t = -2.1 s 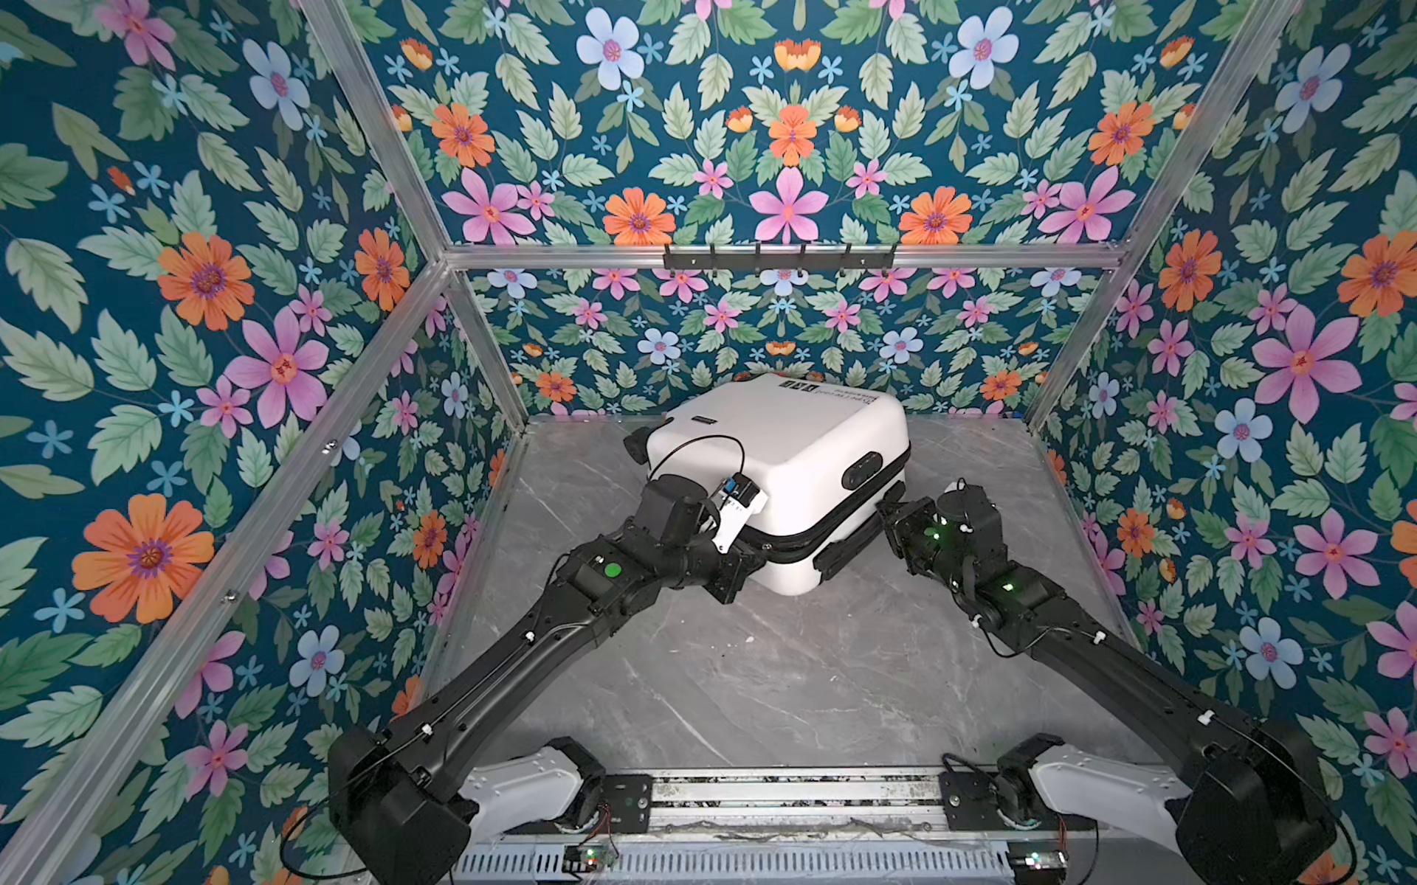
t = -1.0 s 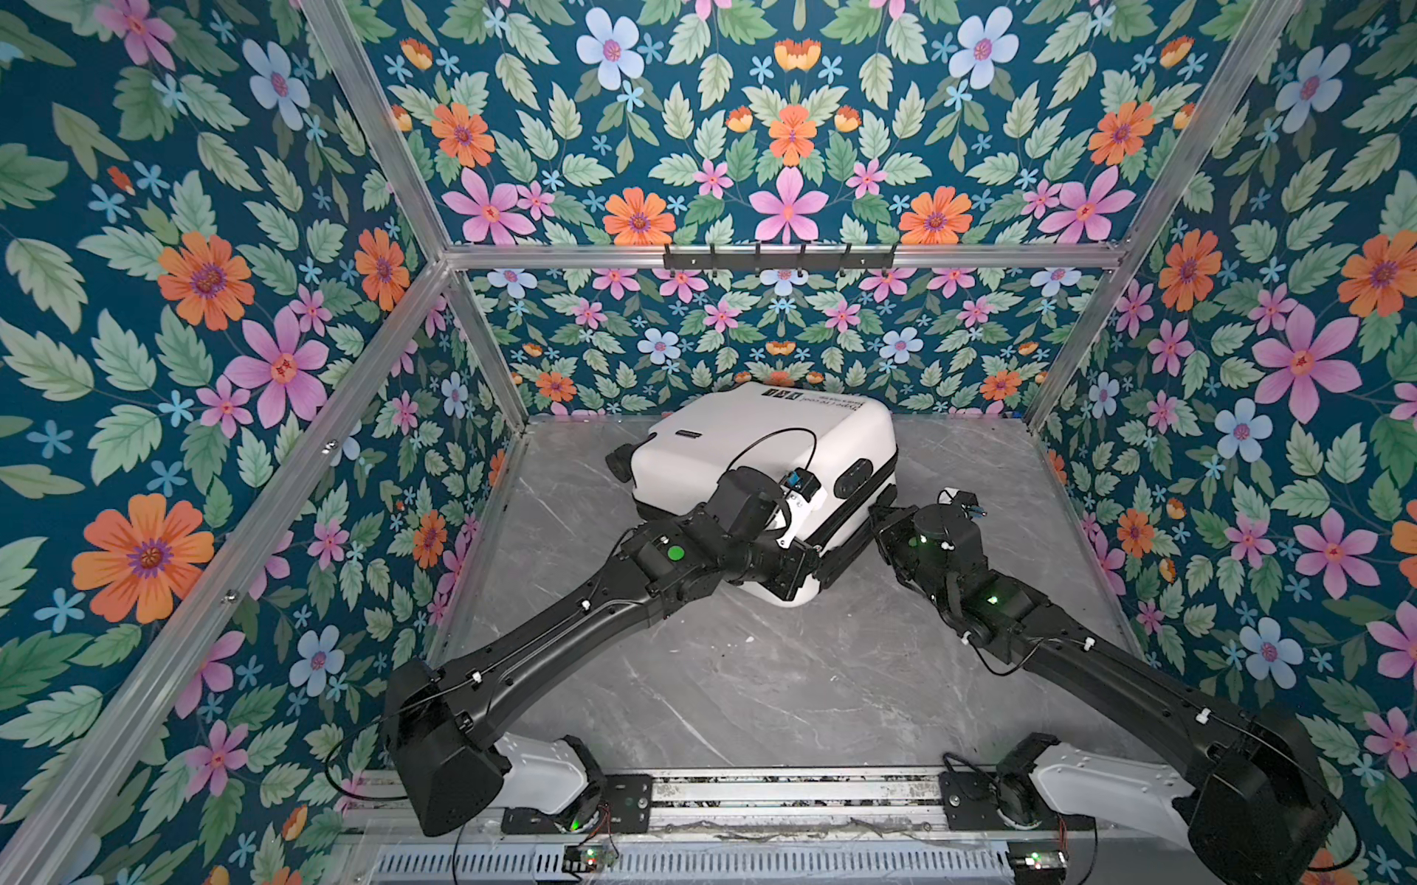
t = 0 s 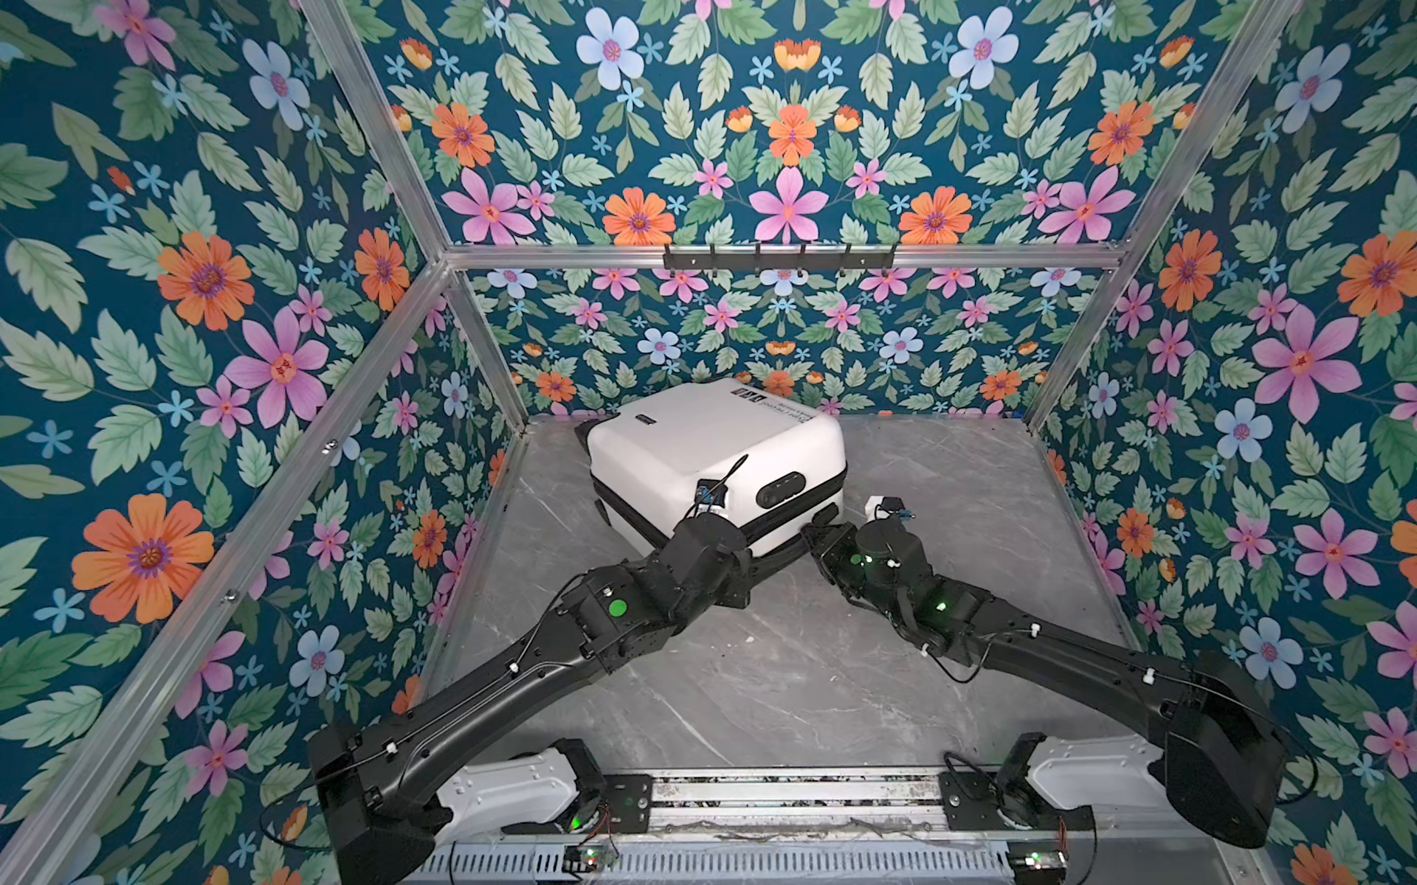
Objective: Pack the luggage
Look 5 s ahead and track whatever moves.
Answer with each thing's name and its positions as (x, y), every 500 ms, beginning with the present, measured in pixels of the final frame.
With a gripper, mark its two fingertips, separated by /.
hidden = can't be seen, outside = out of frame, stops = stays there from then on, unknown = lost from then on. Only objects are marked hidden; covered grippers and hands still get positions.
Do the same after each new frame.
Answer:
white hard-shell suitcase: (715, 476) (646, 485) (658, 520) (703, 541) (744, 558) (800, 544) (818, 530) (819, 528) (815, 521) (802, 510) (759, 473)
robot's left gripper: (737, 553)/(738, 553) (732, 529)/(732, 529) (624, 550)/(662, 535) (591, 625)/(614, 606) (608, 620)/(628, 601) (656, 550)/(676, 536) (677, 520)/(696, 507) (679, 516)/(699, 503) (680, 513)/(699, 501) (675, 535)/(692, 525) (708, 598)/(728, 591)
robot's right gripper: (802, 531)/(806, 537) (740, 562)/(744, 567) (758, 557)/(763, 561) (824, 577)/(829, 582) (856, 621)/(860, 625) (872, 634)/(876, 639) (877, 628)/(888, 645) (875, 626)/(886, 643) (872, 623)/(875, 629) (864, 611)/(865, 614) (799, 564)/(801, 567)

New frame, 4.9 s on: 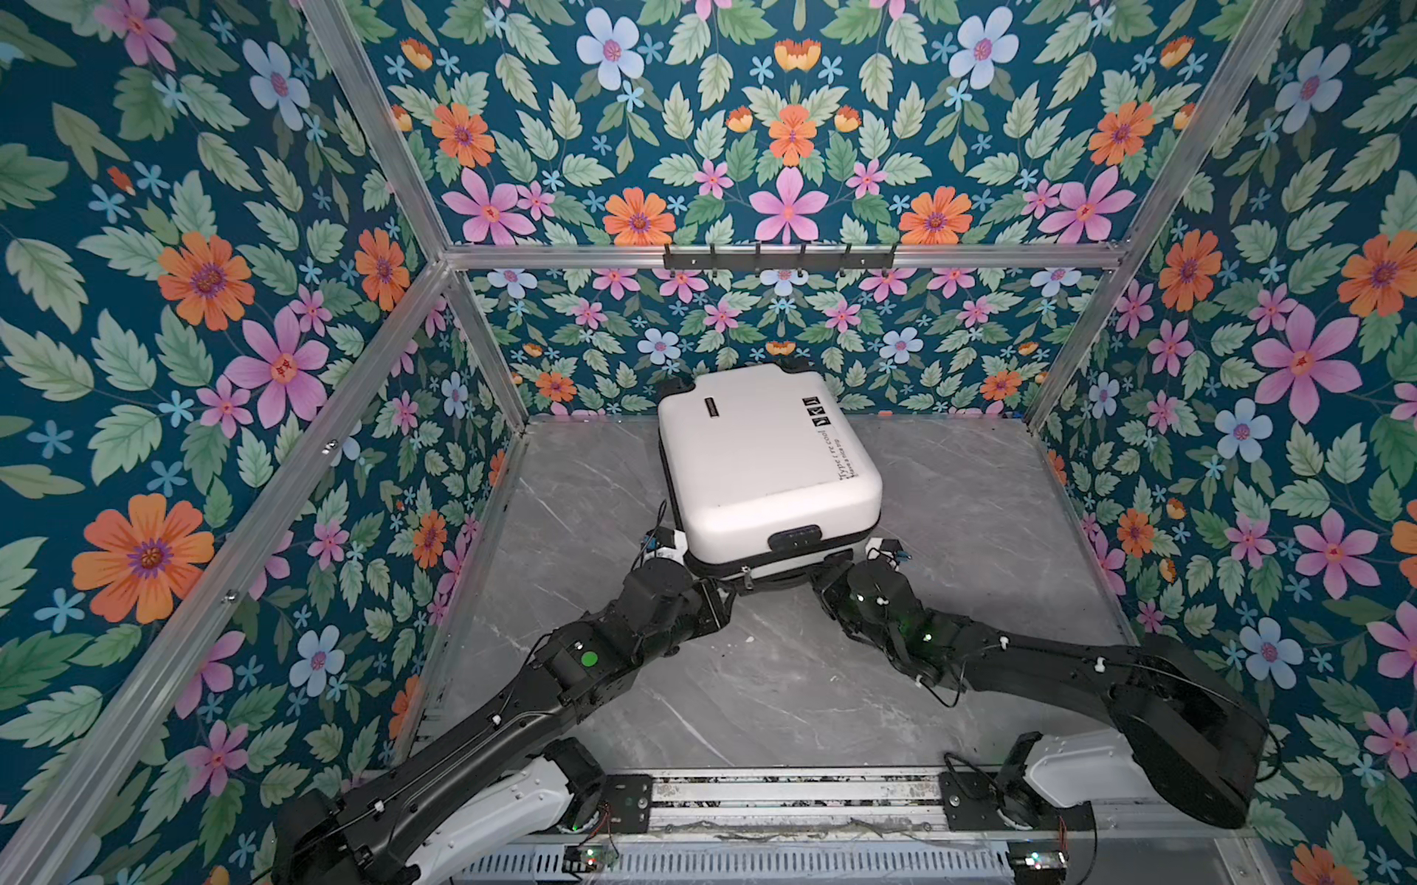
white hard-shell suitcase: (766, 473) (715, 474) (707, 477) (722, 496) stops
robot's left gripper: (712, 594)/(733, 588) (693, 607)/(713, 592) (725, 570)/(742, 558) (668, 620)/(689, 601) (651, 517)/(681, 503) (638, 498)/(667, 486) (631, 508)/(654, 491) (630, 507)/(654, 490) (628, 509)/(652, 493) (626, 488)/(650, 472) (705, 488)/(729, 477)
robot's right gripper: (809, 570)/(811, 573) (783, 558)/(786, 561) (784, 558)/(786, 562) (799, 582)/(802, 586) (808, 588)/(822, 598) (762, 630)/(772, 625) (753, 624)/(757, 621) (750, 624)/(761, 617) (752, 615)/(754, 614) stops

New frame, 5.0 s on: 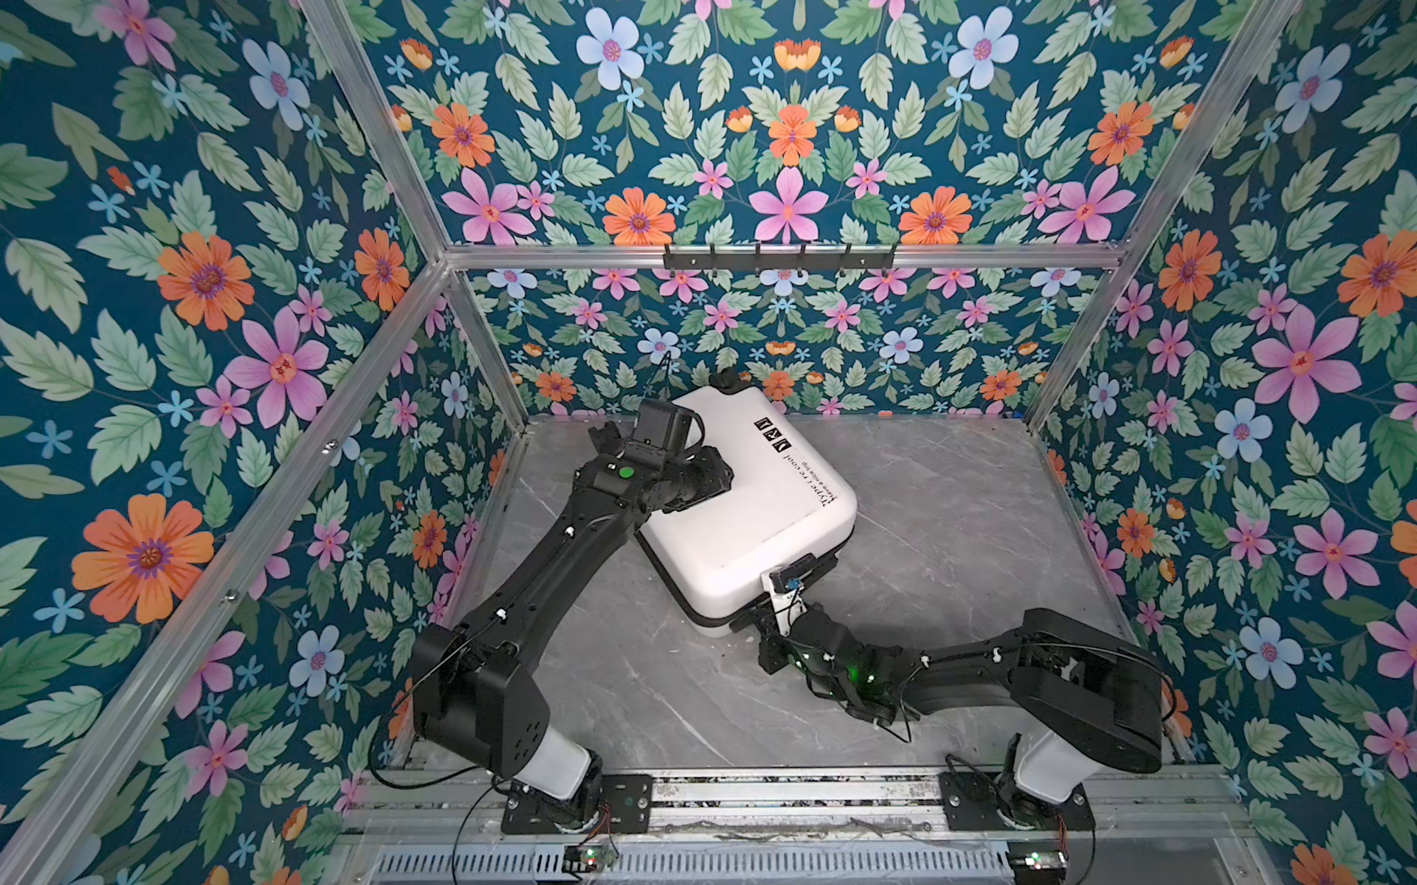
robot's right gripper: (753, 612)/(754, 611) (781, 602)/(782, 602) (836, 568)/(836, 568) (863, 557)/(863, 557) (846, 564)/(891, 566) (833, 583)/(854, 575) (810, 578)/(823, 570) (804, 576)/(814, 570) (806, 573)/(807, 572) (827, 563)/(828, 562) (852, 541)/(852, 540)

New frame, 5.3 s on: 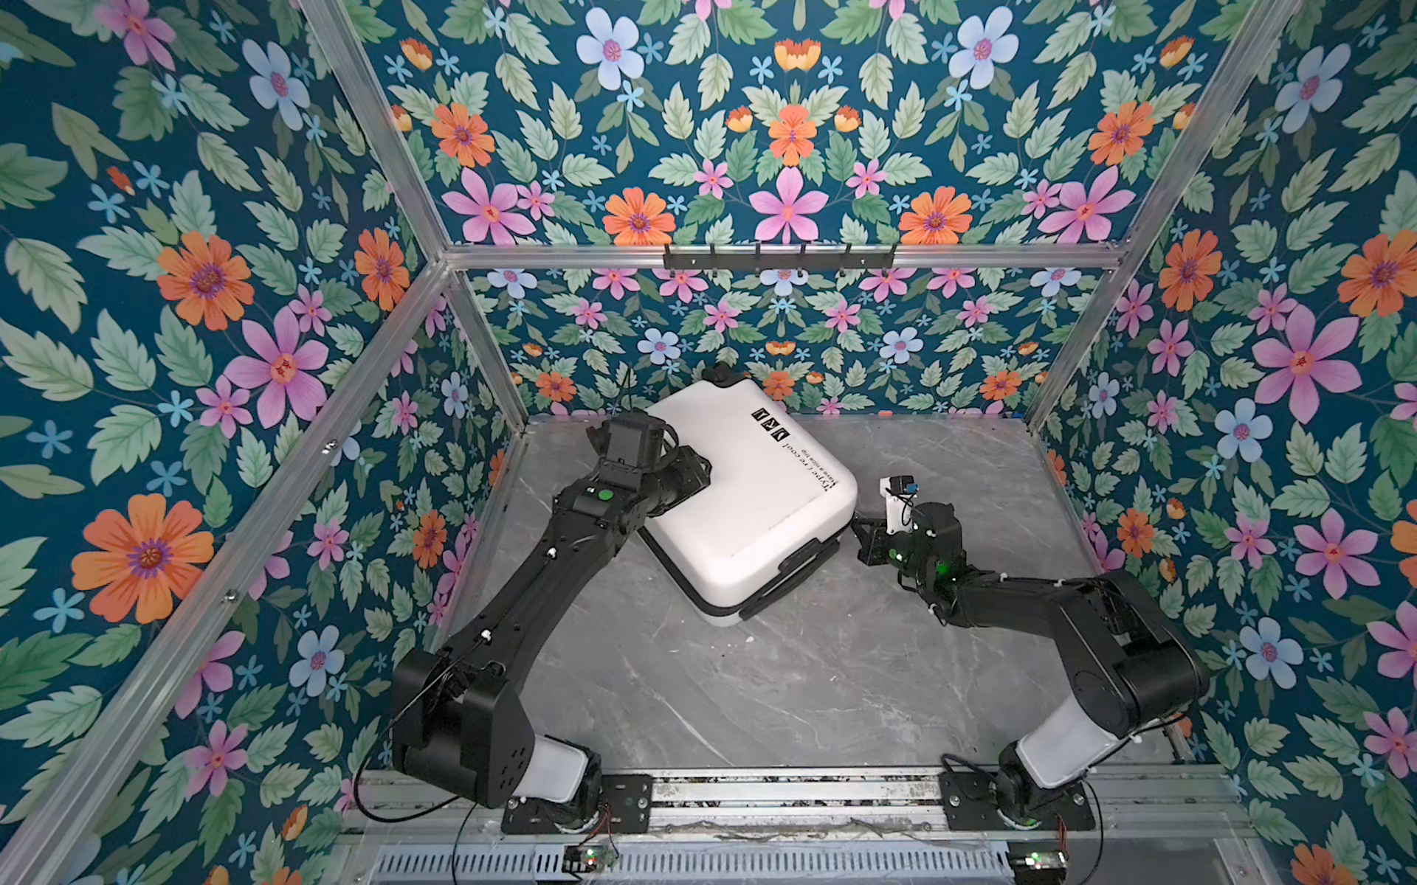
white hard-shell suitcase: (733, 491) (733, 487) (713, 487) (689, 488) (664, 494) (644, 502) stops
robot's left gripper: (685, 488)/(706, 474) (673, 489)/(699, 473) (759, 457)/(797, 455) (779, 453)/(813, 457) (766, 517)/(780, 523) (749, 476)/(782, 481) (619, 495)/(655, 484) (598, 508)/(635, 494) stops
robot's right gripper: (855, 521)/(856, 521) (854, 513)/(854, 513) (837, 529)/(837, 528) (814, 545)/(815, 544) (813, 526)/(813, 526) (789, 545)/(798, 542) (758, 603)/(769, 590) (742, 604)/(754, 590) (741, 596)/(747, 589) stops

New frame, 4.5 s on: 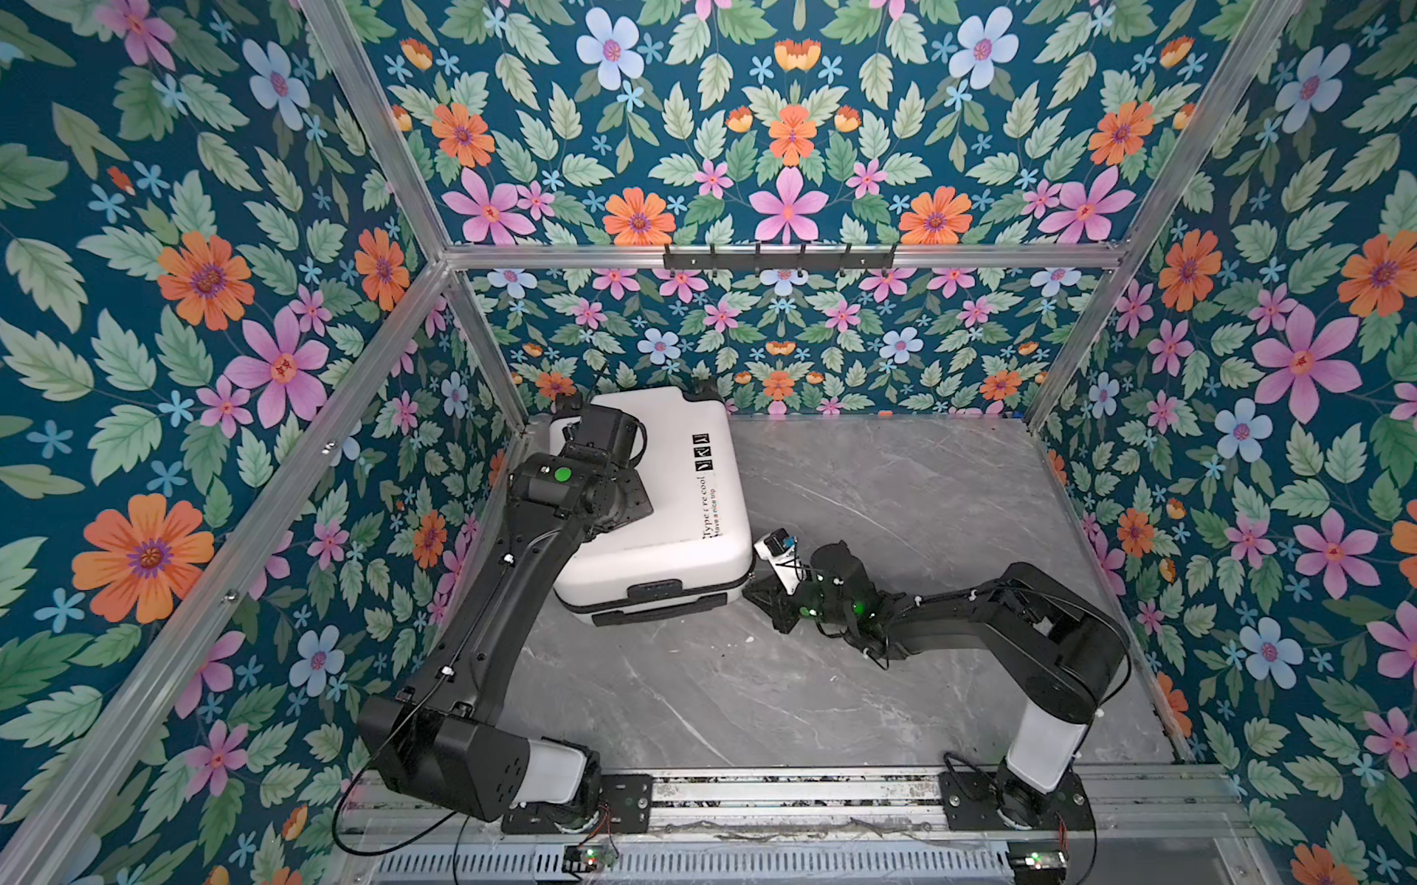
robot's left gripper: (598, 518)/(635, 504) (602, 517)/(637, 502) (608, 556)/(633, 535) (677, 633)/(686, 610) (631, 630)/(632, 602) (653, 616)/(655, 593) (654, 608)/(654, 586) (656, 601)/(656, 585) (656, 597)/(657, 584) (657, 595)/(657, 591) (657, 603)/(657, 598)
robot's right gripper: (744, 592)/(747, 589) (744, 585)/(747, 582) (748, 579)/(749, 578) (746, 573)/(747, 572) (746, 573)/(746, 573) (745, 568)/(746, 567) (745, 567)/(746, 567) (741, 567)/(742, 567) (740, 568)/(741, 567) (744, 565)/(745, 565) (749, 548)/(749, 548)

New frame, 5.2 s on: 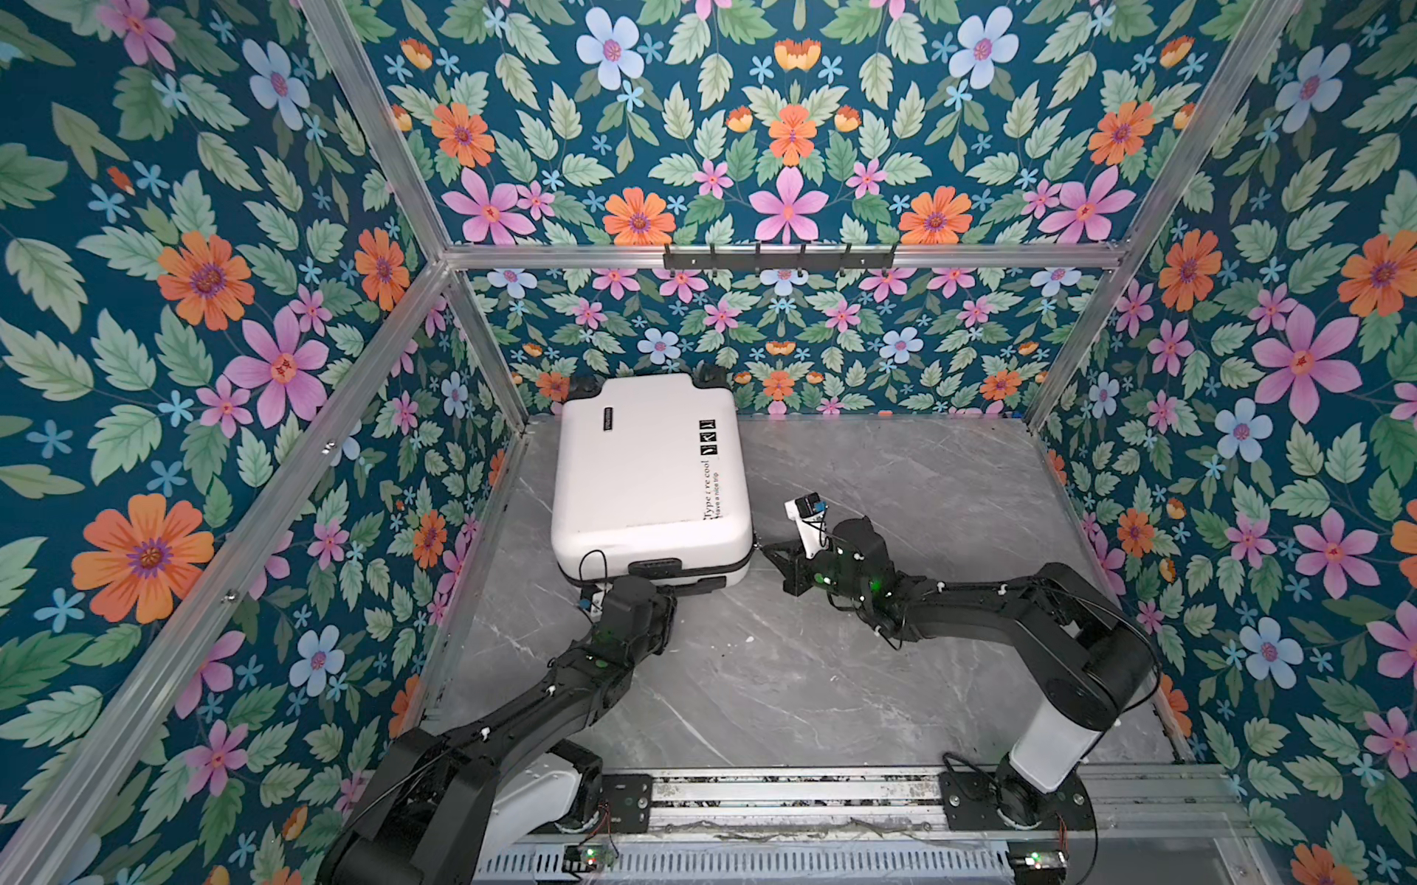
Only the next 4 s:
white hard-shell suitcase: (651, 482) (723, 482) (750, 478) stops
robot's left gripper: (670, 595)/(671, 589) (735, 604)/(737, 598) (766, 616)/(777, 571) (694, 507)/(742, 476) (560, 475)/(620, 449) (530, 555)/(582, 531) (538, 561)/(592, 545) (544, 544)/(598, 532) (545, 543)/(599, 530)
robot's right gripper: (767, 550)/(767, 549) (829, 561)/(830, 561) (845, 577)/(870, 569) (892, 544)/(929, 543) (941, 467)/(987, 477) (967, 533)/(1014, 546) (948, 553)/(997, 559) (950, 540)/(1004, 548) (950, 540)/(1004, 548)

